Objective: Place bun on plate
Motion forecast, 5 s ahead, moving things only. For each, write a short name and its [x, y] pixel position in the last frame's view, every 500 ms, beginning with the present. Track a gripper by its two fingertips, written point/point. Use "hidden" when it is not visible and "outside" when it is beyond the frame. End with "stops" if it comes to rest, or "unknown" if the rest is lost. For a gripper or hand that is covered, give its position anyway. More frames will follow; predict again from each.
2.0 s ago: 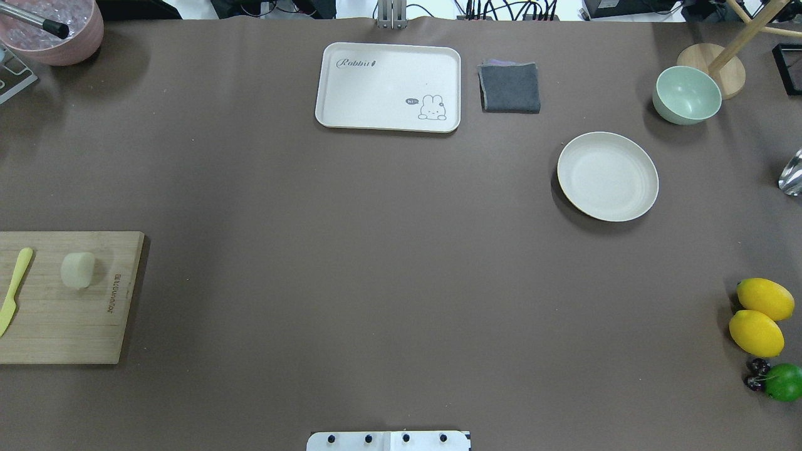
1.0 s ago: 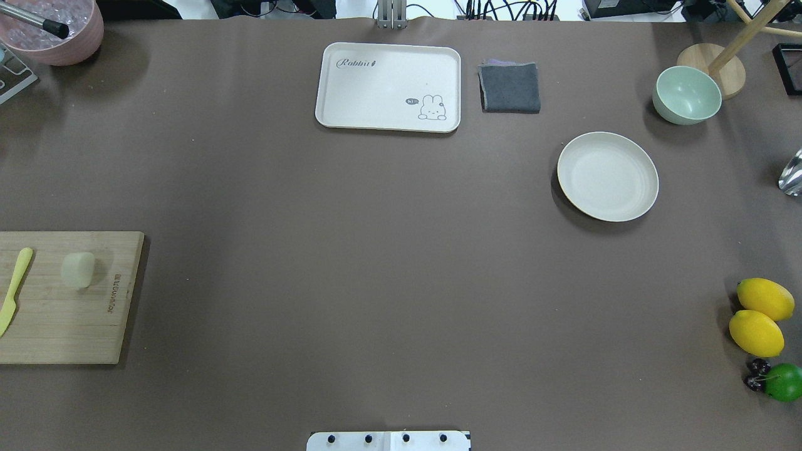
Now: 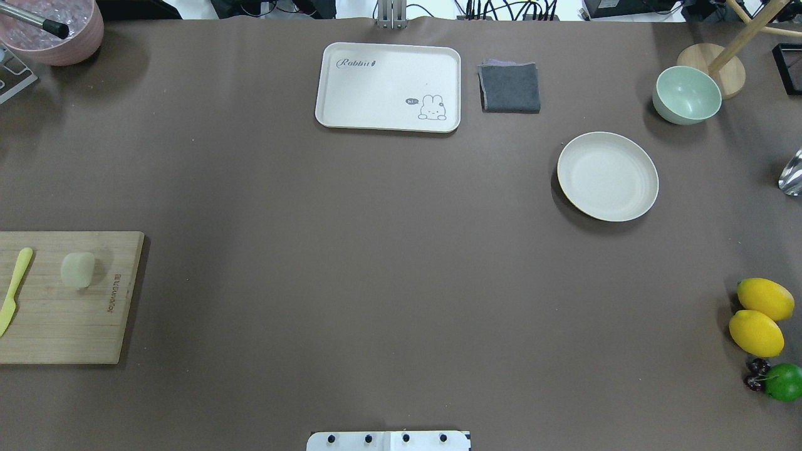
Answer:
round cream plate: [608, 177] [608, 177] [608, 177] [608, 177] [608, 177] [608, 177] [608, 177] [608, 177] [588, 181] [490, 197] [395, 254]
robot's left gripper: outside outside outside outside outside outside outside outside outside [7, 182]/[53, 180] [31, 222]/[75, 219]
robot's right gripper: outside outside outside [709, 179]/[746, 170] [663, 183]/[696, 170] [642, 169]/[678, 164] [641, 176]/[676, 176] [642, 184]/[665, 184] [634, 180]/[637, 180] [532, 199]/[534, 200] [442, 266]/[444, 267]

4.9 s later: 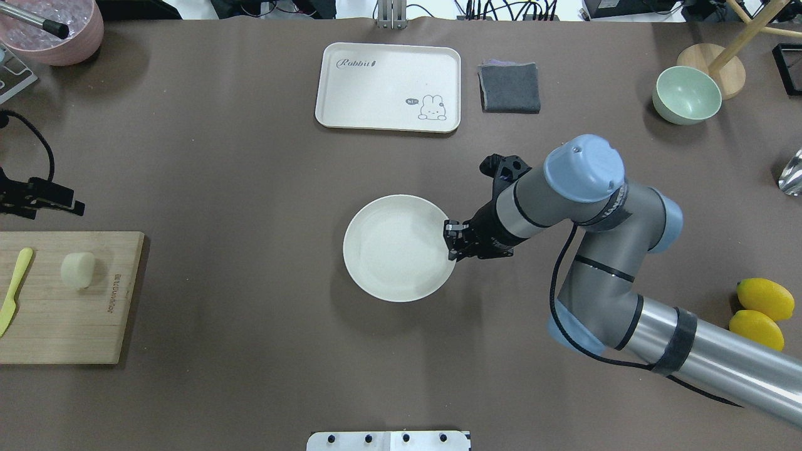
round cream plate: [399, 248] [382, 275] stops
pale bun: [78, 269] [78, 269] [80, 271] [83, 272] [105, 256] [191, 225] [304, 231] [349, 247] [370, 264] [391, 281] [391, 281]
robot's left gripper: [31, 213]/[76, 210] [24, 255]/[68, 255] [42, 269]/[83, 270] [75, 274]/[98, 274] [103, 263]/[108, 263] [190, 222]/[195, 221] [305, 228]/[309, 227] [374, 266]/[379, 265] [380, 287]/[385, 287] [374, 287]/[390, 285] [369, 284]/[391, 281]
robot's right gripper: [453, 255]/[455, 256] [431, 283]/[434, 283] [418, 274]/[445, 282] [414, 264]/[457, 277] [416, 260]/[459, 274] [479, 218]/[522, 235] [594, 203]/[635, 211] [685, 207]/[725, 210] [718, 208]/[757, 213] [727, 213]/[766, 218] [731, 217]/[770, 222]

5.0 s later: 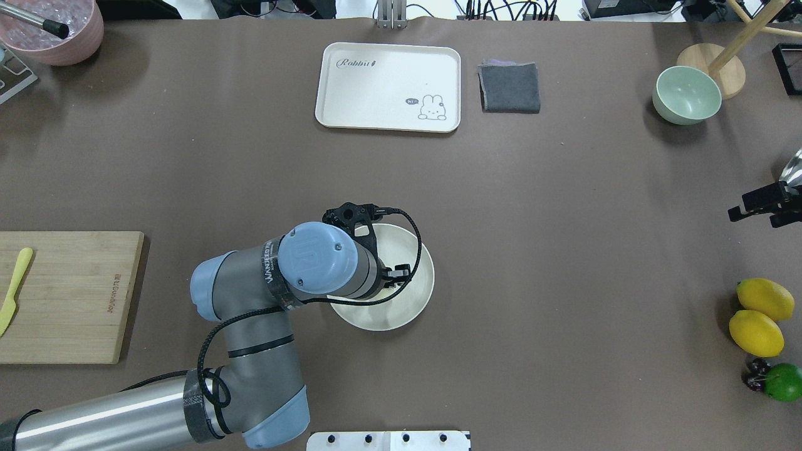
robot's left gripper: [369, 283]/[391, 281] [364, 269]/[394, 266] [318, 225]/[366, 223] [159, 162]/[209, 172] outside/[27, 193] outside outside outside outside stops
robot's right gripper: [731, 217]/[770, 222] [732, 215]/[771, 221] [763, 203]/[801, 205] outside outside outside stops

